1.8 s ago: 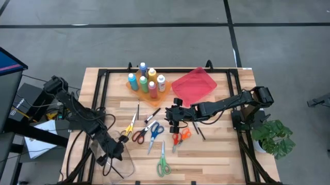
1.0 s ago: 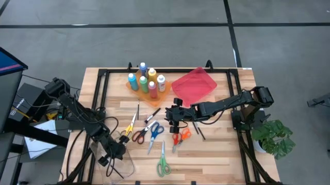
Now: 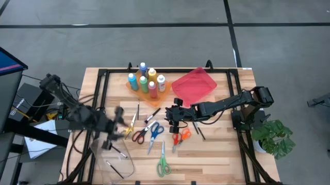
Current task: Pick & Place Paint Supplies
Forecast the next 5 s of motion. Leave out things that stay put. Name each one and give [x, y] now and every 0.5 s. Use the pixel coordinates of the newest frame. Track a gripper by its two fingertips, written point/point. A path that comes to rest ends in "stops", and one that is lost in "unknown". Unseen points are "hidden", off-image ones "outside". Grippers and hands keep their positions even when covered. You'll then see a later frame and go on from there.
yellow scissors: [129, 127] [129, 127] [129, 127] [129, 127] [129, 127] [129, 127] [129, 126] [126, 126] [123, 125] stops
robot's left gripper: [133, 128]/[131, 135] [137, 94]/[140, 98] [136, 96]/[143, 102] [132, 98]/[140, 102] [135, 100]/[142, 104] [135, 100]/[142, 102] [137, 101]/[139, 102] [138, 101]/[139, 101] [142, 103]/[142, 103] [145, 106]/[145, 107] [149, 107]/[152, 111]

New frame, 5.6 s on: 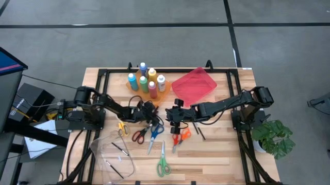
wide black paintbrush: [152, 115] [152, 114] [154, 118] [156, 119] [149, 120] hidden hidden [125, 154] [121, 158] [118, 161] [117, 162]
robot's left gripper: [155, 108]/[158, 112] [155, 110]/[156, 111] [158, 114]/[158, 115] [160, 116]/[160, 117] [157, 117]/[157, 119] [141, 127]/[141, 129] [125, 142]/[124, 144] [130, 156]/[129, 157] [118, 164]/[116, 165] [119, 165]/[117, 167] [120, 166]/[118, 168]

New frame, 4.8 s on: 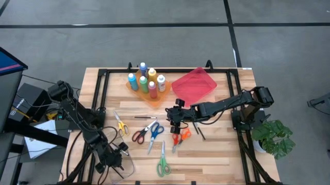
robot's left gripper: [120, 166]/[118, 167] [121, 165]/[119, 167] [126, 162]/[123, 166] [132, 127]/[130, 136] [145, 106]/[146, 112] [152, 106]/[153, 111] [155, 110]/[155, 116] [155, 112]/[156, 118] stops
robot's right gripper: [167, 119]/[168, 114] [167, 119]/[168, 114] [167, 119]/[168, 114] [167, 119]/[168, 114] [167, 120]/[168, 115] [175, 119]/[175, 112] [201, 102]/[202, 98] [211, 99]/[211, 97] [207, 106]/[207, 106] [206, 108]/[206, 108] [208, 111]/[208, 111]

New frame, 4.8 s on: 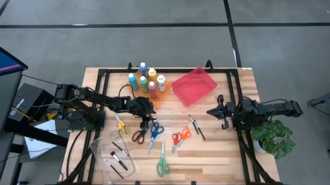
thin black paintbrush: [145, 117] [145, 117] [145, 117] [145, 117] [146, 117] [146, 117] [146, 117] [146, 116] hidden [136, 128] [123, 144]
robot's left gripper: [156, 114]/[156, 119] [156, 114]/[156, 119] [156, 114]/[156, 119] [156, 113]/[156, 118] [157, 112]/[157, 117] [158, 115]/[158, 119] [156, 117]/[156, 118] [158, 114]/[158, 114] [158, 111]/[158, 111] [144, 126]/[144, 126] [126, 152]/[126, 152]
robot's right gripper: [207, 112]/[207, 112] [209, 104]/[209, 104] stops

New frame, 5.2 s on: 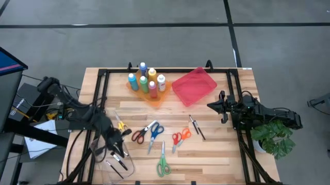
robot's left gripper: [123, 158]/[123, 158] [121, 158]/[121, 158] [121, 157]/[121, 157] [122, 157]/[122, 157] [126, 153]/[124, 156] [127, 132]/[125, 140] [162, 112]/[162, 118] [183, 109]/[183, 115] [190, 108]/[189, 113] [193, 110]/[192, 115] [195, 114]/[195, 119]

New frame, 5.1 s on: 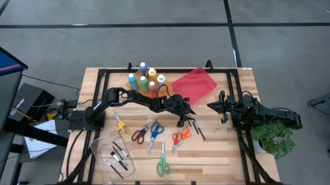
slim black paintbrush: [194, 124] [194, 124] [194, 124] [194, 124] [194, 124] [194, 124] [193, 127] [193, 131] [192, 134] stops
robot's left gripper: [195, 114]/[194, 119] [194, 117]/[193, 122] [195, 116]/[194, 121] [191, 115]/[191, 118] [191, 114]/[191, 117] [192, 115]/[192, 118] [190, 115]/[190, 119] [188, 119]/[188, 122] [191, 123]/[190, 126] [188, 126]/[187, 129] [193, 126]/[191, 130]

